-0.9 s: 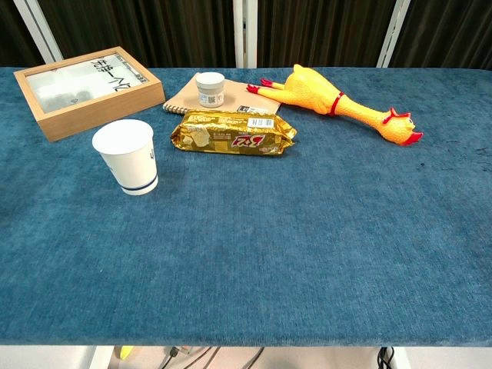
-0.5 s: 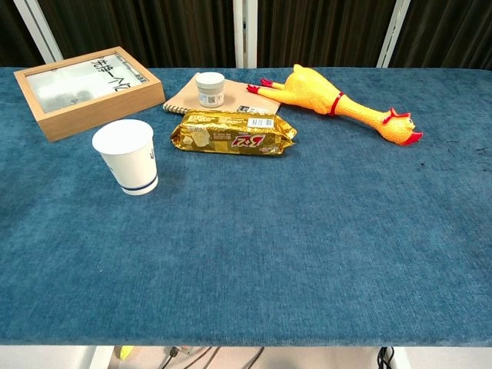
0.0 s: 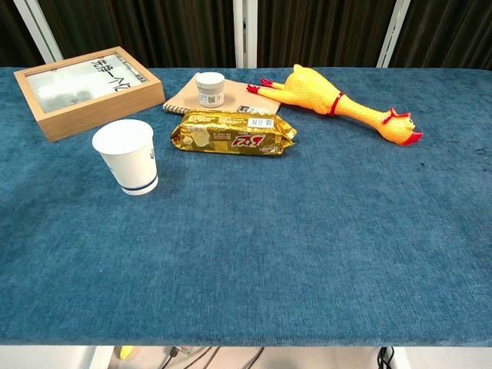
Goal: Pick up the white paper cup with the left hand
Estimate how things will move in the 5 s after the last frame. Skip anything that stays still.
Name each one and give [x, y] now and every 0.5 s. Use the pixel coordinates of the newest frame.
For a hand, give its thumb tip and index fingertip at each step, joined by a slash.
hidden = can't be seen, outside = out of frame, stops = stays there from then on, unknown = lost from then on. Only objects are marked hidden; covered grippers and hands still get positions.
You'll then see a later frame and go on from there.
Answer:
white paper cup: [128, 155] [128, 155] [128, 155] [128, 155] [125, 155] [128, 153] [153, 168] [152, 183] [143, 184] stops
white and black robot hand: outside [34, 161]/[95, 53] [98, 175]/[159, 84] [108, 176]/[151, 112] [113, 174]/[147, 127] [119, 165]/[141, 120] [140, 181]/[157, 131] [143, 209]/[170, 161] [131, 210]/[172, 140] [132, 213]/[179, 151] [145, 218]/[187, 172]

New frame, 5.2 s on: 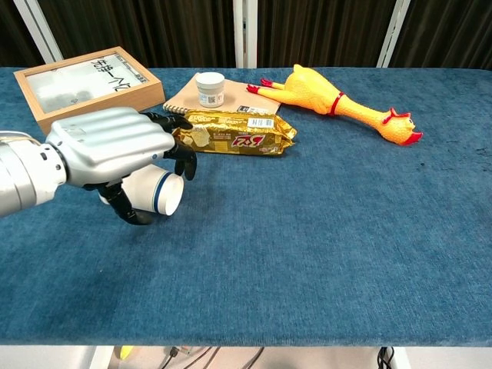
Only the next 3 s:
white paper cup: [140, 184] [139, 185] [161, 148] [147, 141] [142, 170] [133, 181] [106, 181]
white and black robot hand: [151, 221]/[190, 178] [153, 214]/[183, 177] [184, 169]/[200, 119] [160, 144]/[170, 98] [155, 175]/[163, 132] [148, 184]/[159, 137] [138, 176]/[157, 113]

